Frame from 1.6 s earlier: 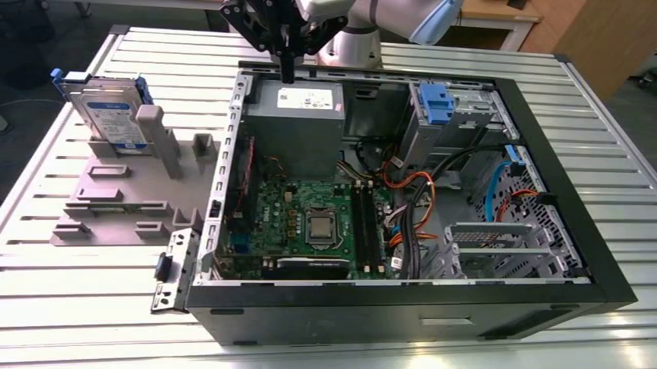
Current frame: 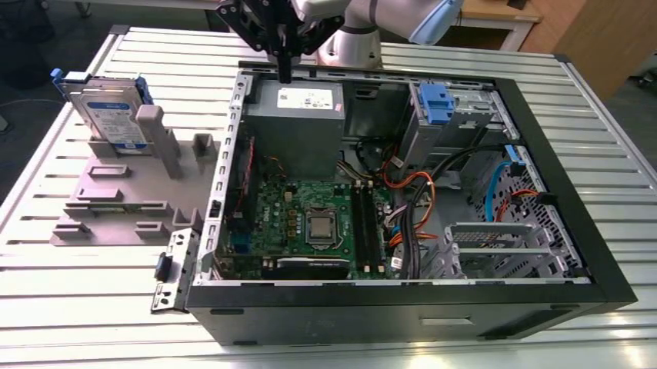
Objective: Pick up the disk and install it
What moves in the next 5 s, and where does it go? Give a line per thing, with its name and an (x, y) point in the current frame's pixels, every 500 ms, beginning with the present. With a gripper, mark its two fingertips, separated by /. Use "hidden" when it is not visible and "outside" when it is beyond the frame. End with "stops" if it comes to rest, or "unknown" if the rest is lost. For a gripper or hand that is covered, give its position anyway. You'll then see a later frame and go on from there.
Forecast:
gripper: (290, 81)/(289, 81) (289, 81)/(288, 81) (288, 81)/(288, 81) (286, 81)/(286, 81) (283, 81)/(283, 81) (283, 81)/(282, 81) (281, 81)/(280, 81) (279, 81)/(278, 81) stops

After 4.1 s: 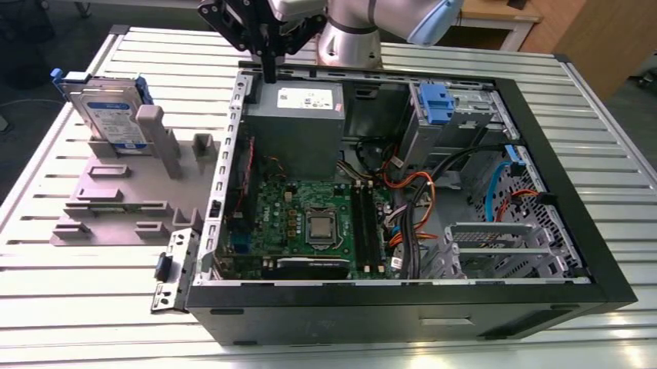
gripper: (276, 81)/(275, 81) (274, 81)/(274, 81) (274, 81)/(273, 81) (271, 81)/(271, 81) (269, 81)/(269, 81) (269, 81)/(268, 81) (268, 81)/(268, 81) (267, 81)/(266, 81) stops

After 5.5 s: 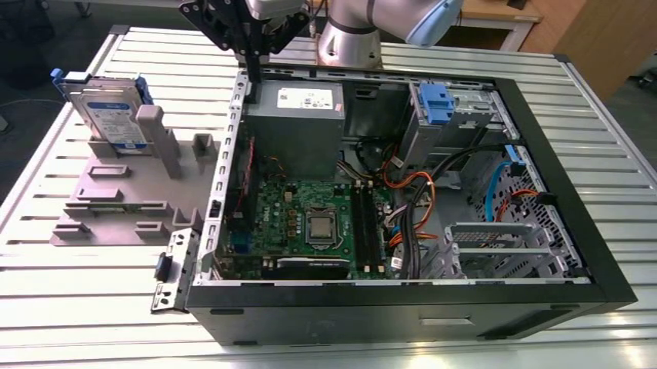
gripper: (261, 80)/(261, 80) (260, 80)/(259, 80) (259, 80)/(258, 80) (258, 80)/(257, 80) (256, 80)/(256, 80) (255, 80)/(255, 80) (254, 80)/(254, 80) (252, 80)/(252, 80) (249, 80)/(249, 80) (246, 80)/(245, 80) (242, 80)/(242, 80)

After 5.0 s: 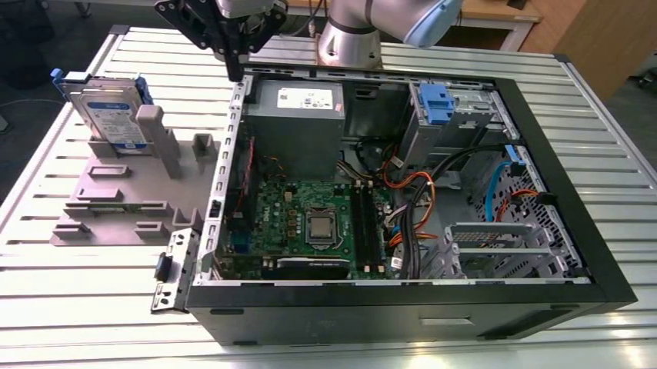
gripper: (242, 80)/(242, 80) (240, 80)/(240, 80) (238, 80)/(237, 79) (235, 79)/(235, 79) (233, 79)/(233, 79) (232, 79)/(231, 79) stops

